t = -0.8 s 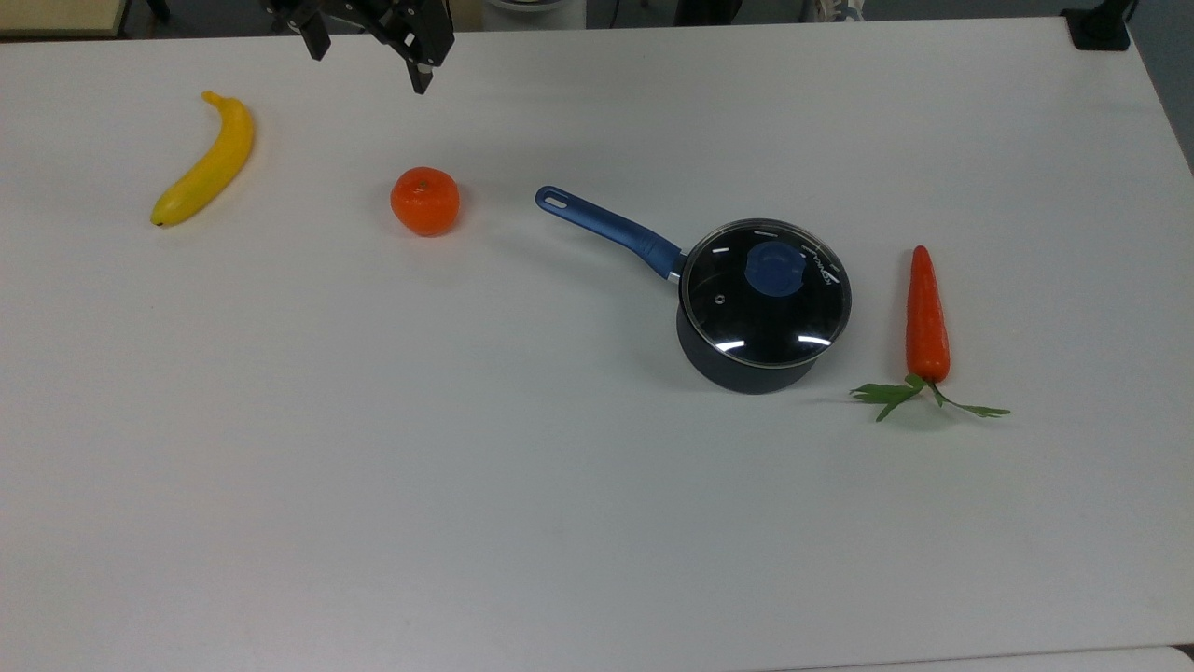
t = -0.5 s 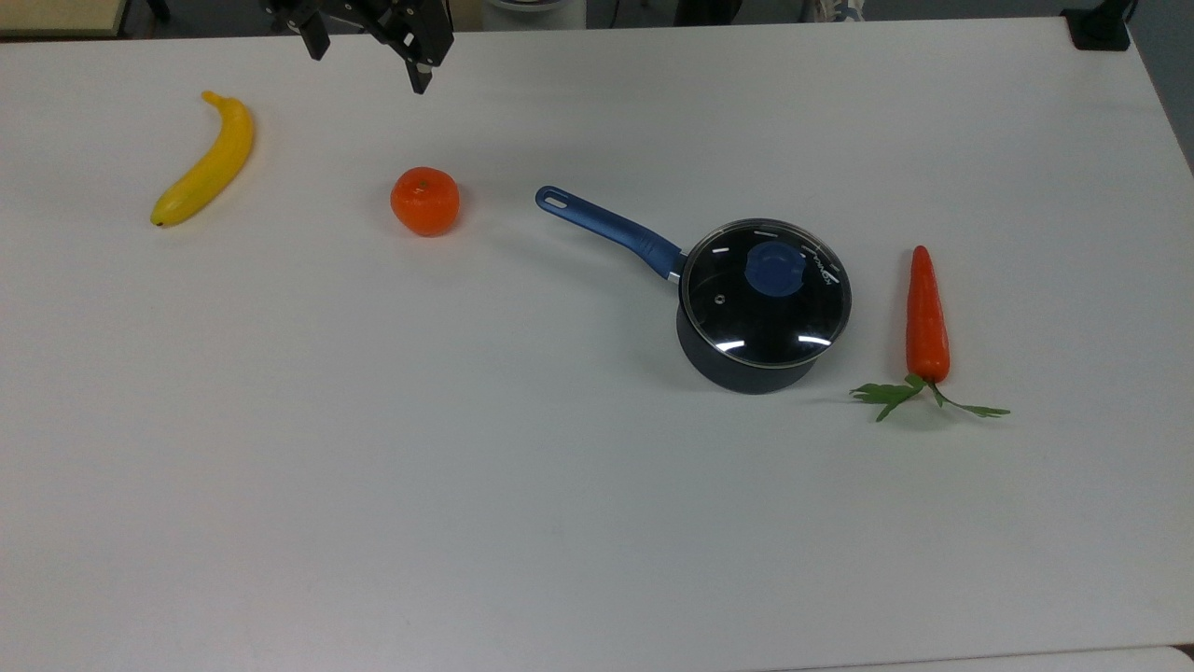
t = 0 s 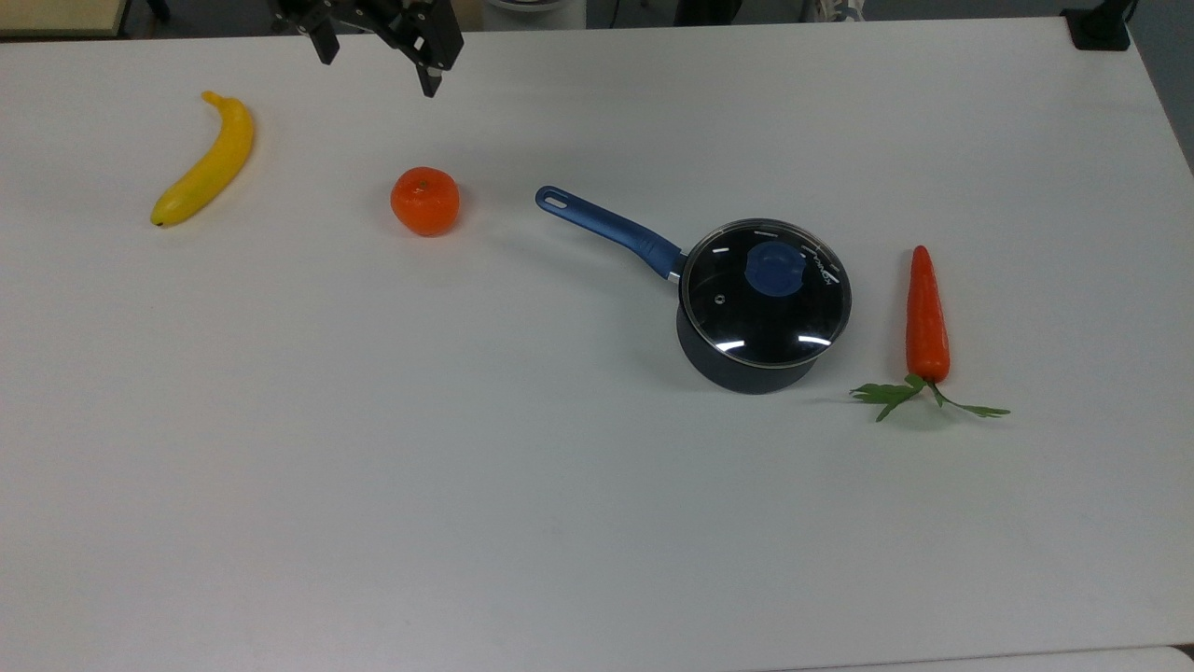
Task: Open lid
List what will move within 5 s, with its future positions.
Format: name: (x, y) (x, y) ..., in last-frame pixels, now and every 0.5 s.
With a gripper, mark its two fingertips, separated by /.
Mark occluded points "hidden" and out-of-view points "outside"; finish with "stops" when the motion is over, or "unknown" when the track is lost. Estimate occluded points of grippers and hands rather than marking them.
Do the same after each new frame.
glass lid with blue knob: (765, 291) (765, 291) (765, 291) (765, 291) (765, 291) (765, 291) (765, 291) (764, 291) (762, 284) (710, 269) (522, 283)
black robot gripper: (326, 62)/(429, 93) (394, 128)/(497, 153) (543, 187)/(649, 198) (666, 243)/(772, 242) (722, 256)/(823, 258) (724, 268)/(821, 273) (726, 276)/(821, 278) (736, 275)/(812, 277) (738, 263)/(807, 265) (680, 241)/(752, 247) (487, 254)/(551, 271)

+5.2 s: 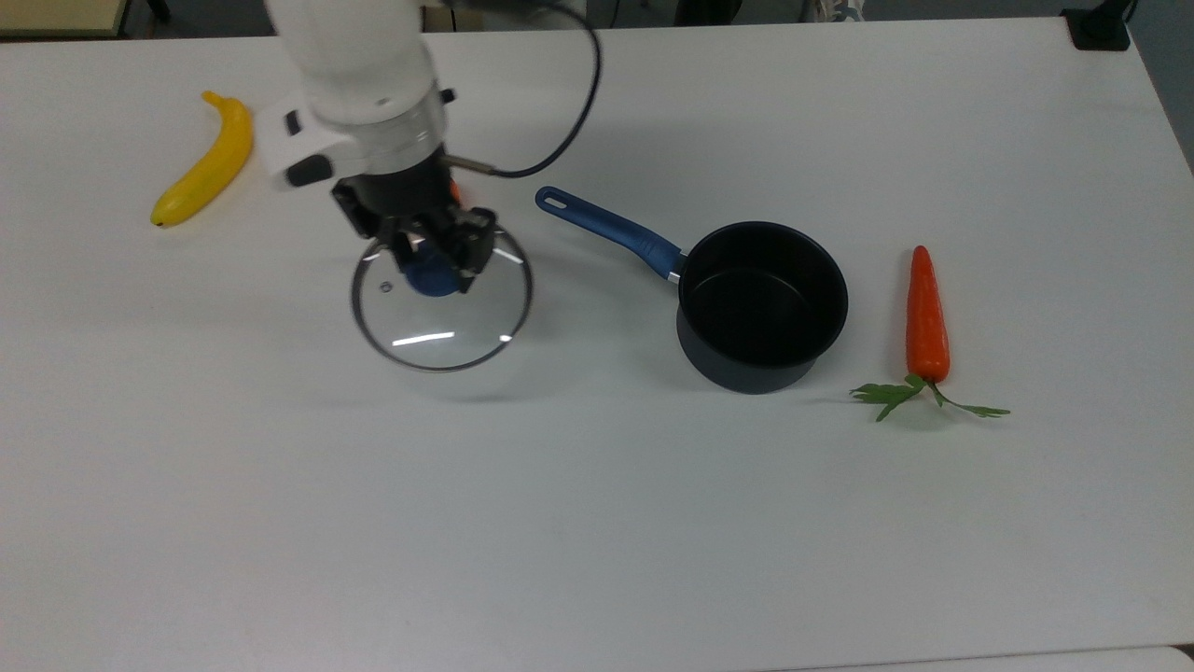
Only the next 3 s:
glass lid with blue knob: (442, 293) (382, 346) (397, 354) (414, 357) (424, 357) stops
black robot gripper: (405, 265)/(465, 286) (347, 322)/(399, 348) (363, 335)/(414, 358) (380, 338)/(432, 361) (385, 332)/(443, 358) (361, 301)/(446, 331) (353, 177)/(448, 207)

